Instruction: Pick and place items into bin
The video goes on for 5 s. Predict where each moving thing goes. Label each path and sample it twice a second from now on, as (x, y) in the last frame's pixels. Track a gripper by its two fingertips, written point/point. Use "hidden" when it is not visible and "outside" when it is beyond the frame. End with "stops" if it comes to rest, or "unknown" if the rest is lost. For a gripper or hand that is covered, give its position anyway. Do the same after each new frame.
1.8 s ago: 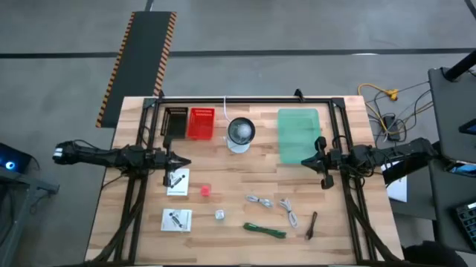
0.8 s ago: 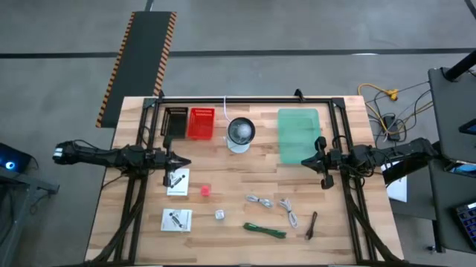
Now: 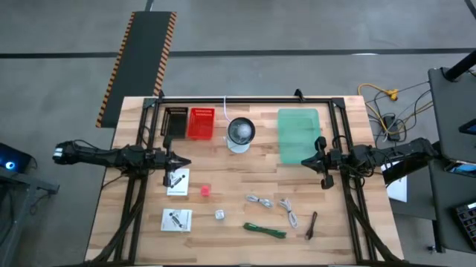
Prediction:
robot's left gripper: (192, 163)/(192, 163) (192, 163)/(192, 163) (192, 163)/(192, 163) (192, 163)/(192, 163) (192, 163)/(192, 163) (192, 163)/(192, 163) (192, 163)/(192, 163) (192, 163)/(192, 163) (191, 161)/(191, 162) (192, 156)/(191, 165) (189, 150)/(189, 159)
robot's right gripper: (300, 163)/(300, 163) (300, 163)/(300, 163) (300, 163)/(300, 163) (300, 163)/(300, 163) (300, 163)/(300, 163) (300, 163)/(300, 163) (300, 163)/(300, 163) (301, 162)/(301, 162) (302, 155)/(302, 153) (293, 161)/(294, 149) (284, 163)/(285, 152)

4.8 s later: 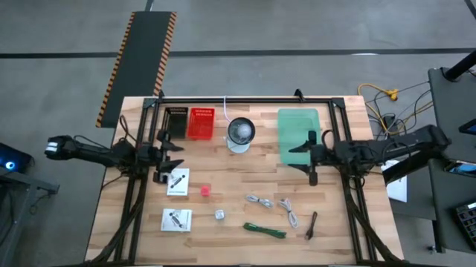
robot's left gripper: (188, 151)/(187, 160) (196, 153)/(195, 162) (205, 157)/(204, 166) stops
robot's right gripper: (287, 164)/(287, 152) (281, 167)/(282, 156) (279, 169)/(280, 159) (280, 186)/(281, 176) (283, 202)/(285, 192) (284, 209)/(285, 198) stops

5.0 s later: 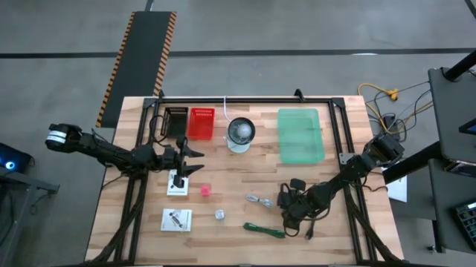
white coiled cable: hidden hidden hidden hidden hidden hidden (278, 200) (284, 188) (292, 172) (299, 152) (298, 140)
robot's right gripper: (284, 207)/(285, 201) (284, 205)/(285, 203) (282, 207)/(283, 205) (279, 207)/(279, 205) (280, 204)/(281, 202) (280, 198)/(281, 195) (283, 186)/(283, 184) (283, 176)/(284, 174) (284, 161)/(284, 159) (286, 145)/(286, 143) (282, 132)/(283, 131)

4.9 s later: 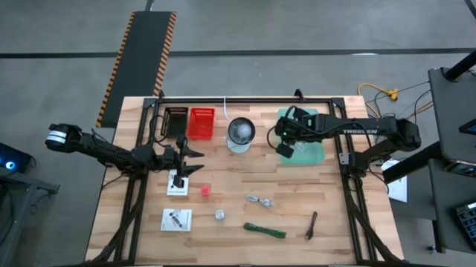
white coiled cable: (297, 141) (300, 137) (303, 134) (306, 130) (307, 130) (309, 129) hidden hidden hidden hidden (309, 128)
robot's right gripper: (283, 134)/(284, 132) (287, 127)/(288, 125) (295, 119)/(297, 119) (305, 121)/(306, 120) (308, 120)/(309, 119) (306, 122)/(308, 121) (307, 121)/(310, 119) (306, 121)/(312, 118) (293, 119)/(299, 115) (271, 138)/(276, 131) (266, 158)/(269, 150)

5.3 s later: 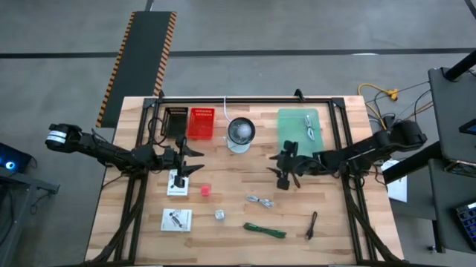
white coiled cable: (260, 200) (260, 200) (260, 200) (260, 200) (260, 200) (260, 201) (258, 203) (256, 204) (257, 200) (262, 188) (269, 173)
robot's right gripper: (266, 168)/(268, 160) (262, 192)/(260, 184) (268, 203)/(267, 194) (269, 206)/(269, 199) (268, 207)/(268, 201) (269, 207)/(269, 202) (269, 205)/(269, 204) (268, 204)/(268, 204) (268, 201)/(268, 201) (270, 191)/(270, 190) (274, 176)/(274, 176)

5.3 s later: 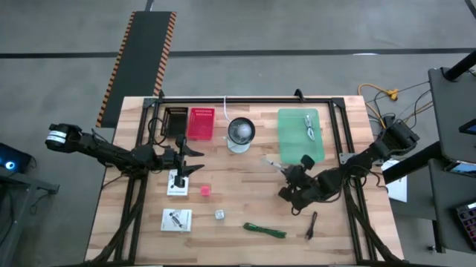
white coiled cable: (274, 164) (278, 152) (285, 141) (291, 133) (300, 130) hidden hidden (306, 126) stops
robot's right gripper: (282, 170)/(282, 170) (285, 161)/(285, 161) (292, 149)/(292, 149) (299, 143)/(299, 143) (305, 143)/(306, 143) (312, 136)/(312, 135) (312, 133)/(312, 133) (311, 134)/(311, 134) (309, 134)/(309, 134) (308, 134)/(310, 134) (303, 136)/(309, 134)

